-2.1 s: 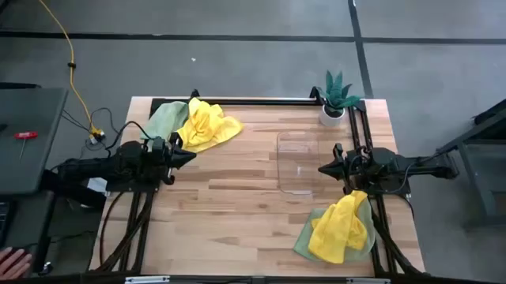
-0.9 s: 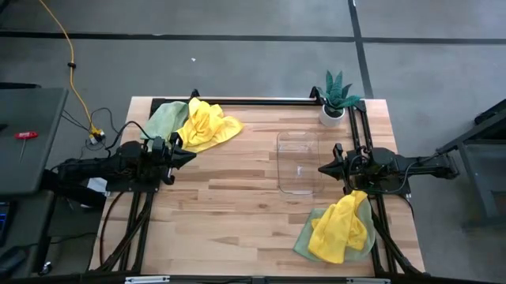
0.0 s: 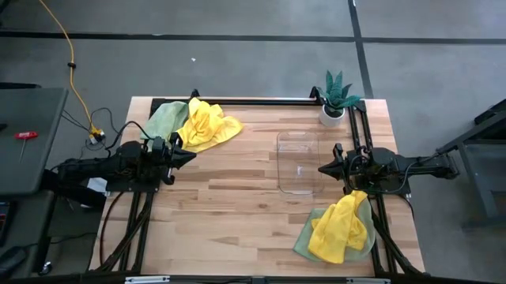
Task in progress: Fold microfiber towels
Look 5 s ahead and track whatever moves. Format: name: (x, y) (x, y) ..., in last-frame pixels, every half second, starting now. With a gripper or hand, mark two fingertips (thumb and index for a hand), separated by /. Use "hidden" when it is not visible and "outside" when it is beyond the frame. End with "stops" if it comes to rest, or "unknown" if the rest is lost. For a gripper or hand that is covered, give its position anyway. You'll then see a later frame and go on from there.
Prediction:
robot's left gripper: (197, 156)/(197, 156) (197, 156)/(197, 156) (197, 156)/(197, 156) (197, 156)/(197, 156) (197, 156)/(197, 156) (197, 156)/(197, 156) (197, 155)/(197, 155) (188, 143)/(188, 143) (201, 137)/(201, 138) (198, 121)/(203, 130) (187, 147)/(192, 155)
robot's right gripper: (317, 170)/(317, 170) (317, 170)/(317, 170) (317, 170)/(317, 170) (317, 170)/(317, 170) (317, 170)/(317, 170) (337, 136)/(337, 136) (339, 121)/(339, 121) (316, 123)/(316, 122) (314, 123)/(314, 123) (313, 126)/(313, 126) (310, 128)/(310, 128)

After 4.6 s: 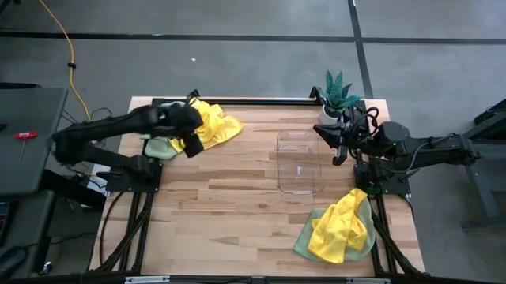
yellow microfiber towel: (210, 125) (210, 125) (210, 126) (210, 126) (213, 131) (219, 138) (222, 149) (223, 169) (225, 191) (222, 197) (221, 198)
yellow microfiber towel: (203, 123) (203, 123) (203, 123) (203, 123) (203, 129) (203, 139) (204, 143) (208, 141) stops
robot's left gripper: (191, 128)/(197, 137) (188, 149)/(193, 156) (186, 152)/(192, 159) (188, 154)/(189, 154) (193, 166)/(193, 166) (204, 149)/(204, 149) (201, 106)/(201, 106) (204, 170)/(204, 170) (195, 224)/(195, 224) (199, 230)/(199, 230) (200, 227)/(200, 227)
robot's right gripper: (312, 127)/(312, 127) (310, 129)/(310, 129) (311, 127)/(311, 127) (311, 126)/(311, 126) (310, 128)/(310, 128) (297, 132)/(297, 132) (296, 133)/(296, 133) (280, 144)/(282, 139) (260, 174)/(260, 165) (240, 185)/(240, 177) (222, 186)/(224, 178)

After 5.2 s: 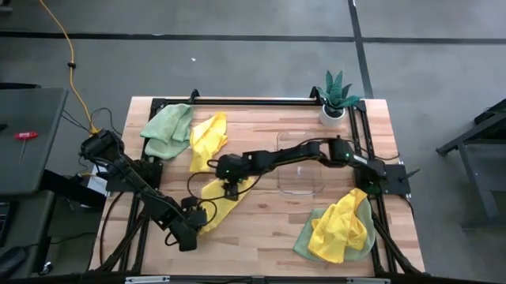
yellow microfiber towel: (221, 199) (222, 197) (223, 195) (224, 192) (227, 190) (231, 199) (233, 203) stops
yellow microfiber towel: (208, 141) (208, 141) (208, 141) (208, 141) (208, 141) (208, 141) (208, 141) (208, 141) (208, 141) (208, 141) (205, 130)
robot's left gripper: (199, 227)/(199, 227) (196, 228)/(196, 228) (189, 205)/(189, 205) (189, 188)/(189, 188) (197, 184)/(197, 184) (204, 199)/(204, 199) (196, 202)/(197, 210) (195, 159)/(198, 170) (206, 140)/(211, 149) (205, 145)/(210, 153) (198, 130)/(205, 137)
robot's right gripper: (223, 187)/(224, 179) (229, 186)/(229, 185) (232, 179)/(232, 179) (239, 189)/(239, 189) (235, 194)/(235, 194) (242, 203)/(242, 203) (245, 205)/(244, 197) (240, 187)/(241, 175) (249, 184)/(252, 173) (252, 177)/(257, 168) (252, 177)/(257, 167)

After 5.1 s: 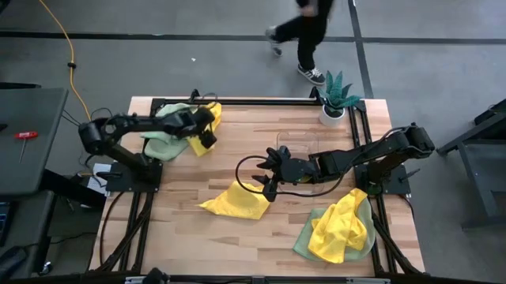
human hand: (313, 12)/(309, 16) (384, 24)/(378, 29) (406, 47)/(399, 51) (427, 107)/(422, 110) outside outside outside outside outside outside outside
robot's left gripper: (199, 123)/(206, 130) (212, 115)/(219, 122) (220, 161)/(226, 167) (230, 182)/(236, 186) (238, 188)/(242, 191) (238, 198)/(241, 205) (241, 206)/(243, 216) (239, 210)/(238, 221) (222, 196)/(221, 208) (212, 192)/(210, 199) (211, 192)/(209, 199)
robot's right gripper: (252, 176)/(257, 167) (252, 175)/(257, 165) (252, 178)/(256, 169) (252, 178)/(256, 169) (252, 178)/(256, 169) (252, 178)/(256, 169) (250, 178)/(254, 168) (250, 181)/(253, 170) (248, 176)/(250, 167) (237, 191)/(235, 181) (240, 192)/(237, 182)

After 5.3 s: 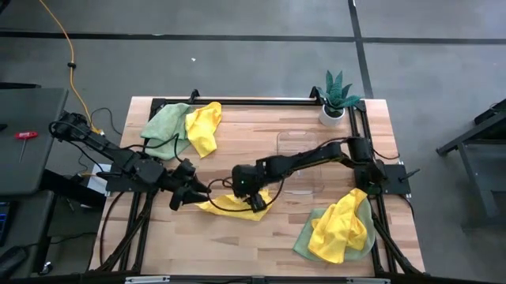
yellow microfiber towel: (238, 204) (238, 204) (238, 204) (238, 204) (238, 204) (237, 204) (236, 198) (236, 193) (235, 188) (234, 175) (233, 163)
robot's left gripper: (211, 192)/(209, 199) (211, 192)/(209, 199) (211, 192)/(209, 199) (211, 192)/(209, 200) (211, 192)/(209, 200) (209, 198)/(205, 206) (207, 194)/(206, 202) (202, 185)/(207, 193) (201, 190)/(208, 196) (204, 195)/(205, 196) (205, 164)/(205, 164)
robot's right gripper: (244, 202)/(240, 193) (250, 213)/(246, 203) (239, 203)/(236, 193) (241, 204)/(237, 195) (243, 203)/(241, 197) (242, 200)/(241, 200) (240, 181)/(240, 181) (240, 182)/(240, 182) (240, 182)/(240, 182) (242, 182)/(242, 182) (248, 154)/(248, 154)

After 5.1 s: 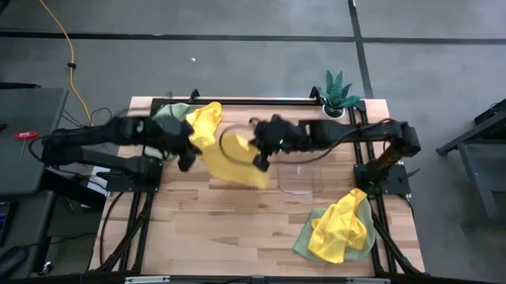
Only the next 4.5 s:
yellow microfiber towel: (233, 160) (225, 133) (224, 146) (232, 164) (231, 190) (231, 202) (233, 201) (235, 197) (235, 193) (235, 192)
clear plastic container: (300, 163) (300, 163) (300, 163) (300, 163) (300, 163) (300, 162) (300, 154) (300, 146) (301, 143) (301, 140)
robot's left gripper: (202, 151)/(202, 151) (188, 119)/(188, 119) (184, 134)/(184, 134) (190, 183)/(190, 183) (185, 220)/(185, 220) (186, 238)/(186, 238) (194, 215)/(194, 215) (199, 202)/(199, 202) (201, 191)/(201, 191) (198, 187)/(198, 187)
robot's right gripper: (250, 142)/(250, 142) (257, 121)/(257, 121) (259, 143)/(259, 143) (259, 174)/(259, 174) (260, 198)/(260, 198) (264, 225)/(264, 225) (258, 203)/(258, 203) (265, 188)/(265, 188) (265, 179)/(265, 179) (265, 176)/(265, 176)

